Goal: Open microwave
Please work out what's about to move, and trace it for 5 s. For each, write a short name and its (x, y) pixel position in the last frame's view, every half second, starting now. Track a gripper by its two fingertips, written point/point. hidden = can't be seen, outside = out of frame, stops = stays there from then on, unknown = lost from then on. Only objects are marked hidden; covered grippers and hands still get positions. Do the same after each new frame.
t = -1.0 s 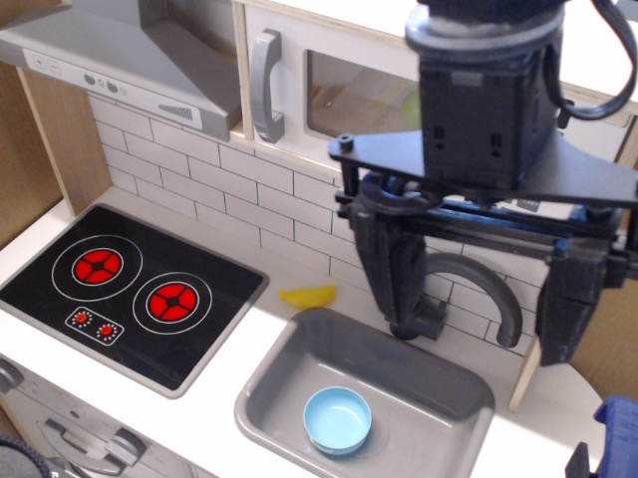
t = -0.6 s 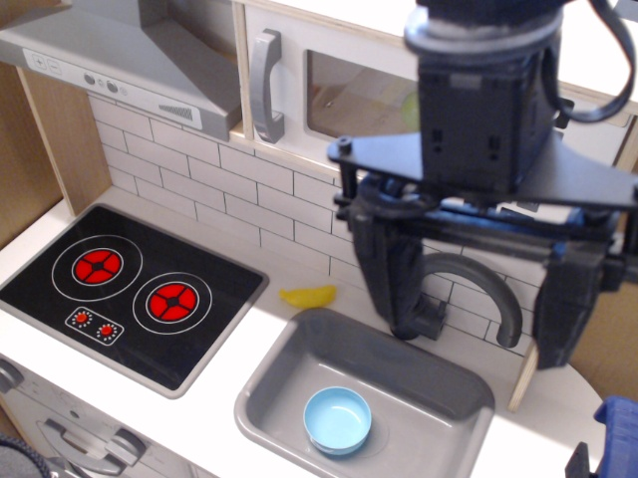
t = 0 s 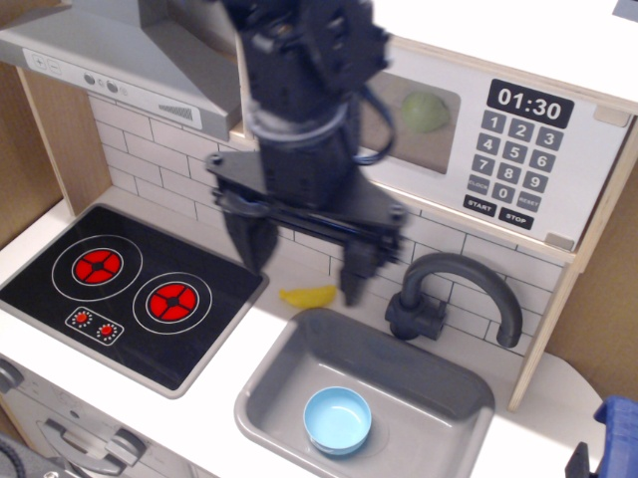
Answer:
white microwave door: (425, 125) (425, 125) (425, 125) (425, 125) (425, 125) (415, 143) (398, 174) (396, 178) (394, 181) (394, 181) (401, 258)
black robot gripper: (256, 272)/(352, 304) (196, 186)/(273, 212) (206, 137)/(274, 154) (221, 122)/(279, 135) (240, 122)/(265, 128) (219, 160)/(244, 169) (187, 215)/(247, 235) (115, 218)/(183, 233) (42, 220)/(120, 230) (148, 213)/(233, 213) (242, 267)/(335, 292)

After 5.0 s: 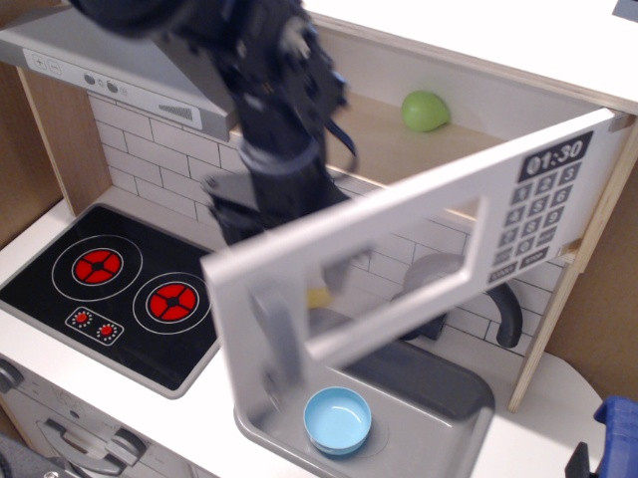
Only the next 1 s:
white microwave door: (401, 258) (470, 294) (539, 331)
black robot gripper: (242, 267)/(335, 292) (303, 313)/(398, 340) (364, 358)/(461, 388)

